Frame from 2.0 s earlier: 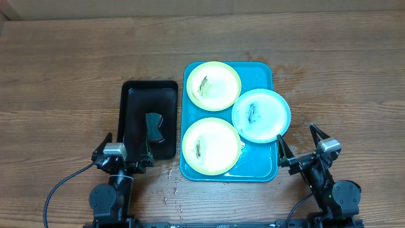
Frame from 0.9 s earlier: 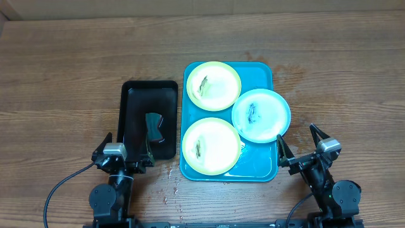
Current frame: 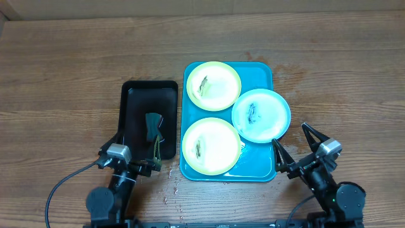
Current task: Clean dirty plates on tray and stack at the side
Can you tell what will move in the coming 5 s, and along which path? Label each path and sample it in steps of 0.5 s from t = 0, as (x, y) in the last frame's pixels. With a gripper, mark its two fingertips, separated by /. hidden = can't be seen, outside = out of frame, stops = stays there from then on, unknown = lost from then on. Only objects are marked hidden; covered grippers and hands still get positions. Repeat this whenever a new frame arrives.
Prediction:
dark green sponge: (154, 127) (154, 127) (154, 127) (154, 127) (154, 127) (153, 135) (201, 131) (202, 144) (197, 145) (204, 158) (192, 143)
robot's left gripper: (124, 130)/(156, 136) (120, 125)/(152, 122) (129, 132)/(155, 125) (128, 133)/(151, 127) (143, 134)/(155, 130) (153, 136)/(153, 136) (203, 130)/(203, 130) (190, 148)/(190, 148) (217, 135)/(217, 135) (209, 161)/(209, 161) (184, 144)/(184, 144)
robot's right gripper: (274, 139)/(303, 124) (276, 120)/(305, 115) (236, 143)/(255, 141) (239, 148)/(245, 148) (240, 147)/(241, 147) stops

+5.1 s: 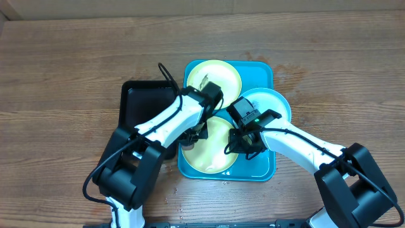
yellow plate: (210, 145) (213, 144) (213, 143) (213, 143) (222, 125) (209, 109) (208, 107) (199, 112) (231, 93) (327, 89) (332, 116)
dark green sponge: (189, 139) (218, 133) (184, 127) (149, 122) (147, 133) stops
robot's left gripper: (184, 139)/(184, 139) (221, 134)/(221, 134) (201, 138)/(201, 138) (147, 123)/(147, 123) (127, 125)/(154, 114) (113, 116)/(145, 101) (109, 116)/(143, 101) stops
robot's right gripper: (240, 147)/(240, 147) (242, 147)/(242, 147) (242, 147)/(242, 147) (243, 147)/(243, 147) (256, 117)/(256, 117) (240, 109)/(240, 109) (228, 112)/(228, 112) (224, 114)/(224, 114) (261, 96)/(261, 96) (356, 102)/(356, 103) (342, 140)/(346, 147)

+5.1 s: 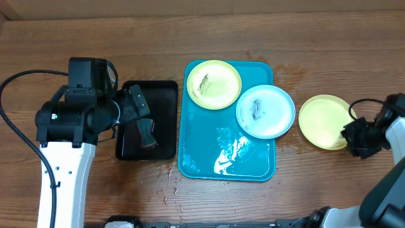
light blue plate: (266, 111) (266, 111) (265, 112) (257, 119) (230, 142) stops
dark green sponge: (147, 133) (147, 133) (147, 133) (147, 133) (147, 133) (148, 133) (153, 134) (156, 132) (160, 127) (163, 118) (201, 128)
robot's left gripper: (109, 116)/(143, 101) (112, 116)/(145, 101) (116, 116)/(149, 102) (116, 116)/(149, 103) (123, 117)/(148, 109) (145, 138)/(149, 136) (153, 134)/(153, 134) (157, 135)/(161, 134) (158, 128)/(159, 128) (157, 126)/(157, 126) (223, 121)/(223, 121)
robot's right gripper: (340, 138)/(345, 146) (293, 97)/(310, 103) (290, 113)/(293, 113) (290, 125)/(290, 125) (258, 143)/(258, 143) (260, 141)/(262, 141) stops

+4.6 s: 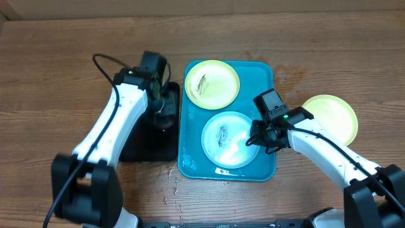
dark green sponge: (164, 117) (210, 131) (222, 136) (227, 132) (223, 140) (207, 134) (239, 127) (223, 135) (207, 135) (181, 117) (151, 130)
robot's left gripper: (164, 115)/(164, 115) (231, 128)/(231, 128) (224, 134)/(224, 134) (226, 128)/(226, 128) (224, 142)/(224, 142) (204, 133)/(204, 133) (243, 128)/(243, 128) (241, 150)/(241, 150) (205, 137)/(205, 137) (175, 109)/(176, 109) (146, 130)/(146, 130)

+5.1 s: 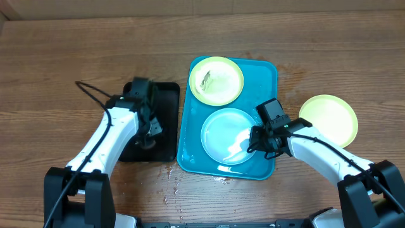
light blue plate: (230, 136) (232, 123) (189, 96) (159, 102) (155, 108) (158, 107) (190, 83) (285, 86) (325, 116) (328, 122) (328, 122)
robot's left gripper: (144, 137)/(146, 136) (130, 125)/(152, 115) (105, 108)/(140, 92) (97, 117)/(134, 101) (97, 117)/(134, 101) (96, 116)/(134, 100) (96, 116)/(134, 100) (96, 115)/(134, 99) (96, 115)/(134, 99) (96, 114)/(134, 98) (100, 113)/(139, 103)
robot's right gripper: (258, 143)/(258, 143) (262, 119)/(262, 119) (221, 89)/(221, 89) (190, 98)/(190, 98) (185, 105)/(185, 105) (185, 105)/(185, 105) (212, 85)/(212, 85) (329, 106)/(329, 106) (342, 142)/(346, 148) (287, 71)/(298, 73) (239, 82)/(254, 81)

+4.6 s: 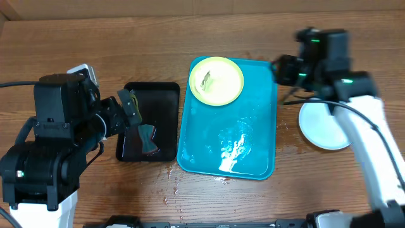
yellow plate: (216, 81) (221, 88) (225, 94) (220, 117) (223, 128) stops
dark green sponge: (147, 139) (147, 139) (147, 139) (147, 139) (147, 139) (149, 137) (152, 132) (152, 134) (153, 136) (152, 129) (152, 122)
robot's left gripper: (97, 114)/(135, 99) (100, 113)/(139, 103) (100, 115)/(140, 105) (105, 122)/(143, 112) (108, 129)/(140, 118) (134, 140)/(148, 136) (149, 127)/(149, 127) (141, 137)/(158, 133) (146, 137)/(155, 134) (144, 132)/(156, 129) (151, 134)/(151, 134)
robot's right gripper: (268, 66)/(281, 66) (238, 86)/(252, 85) (253, 91)/(253, 91) (250, 113)/(250, 113) (251, 118)/(257, 117) (255, 118)/(264, 118) (255, 120)/(264, 120) stops

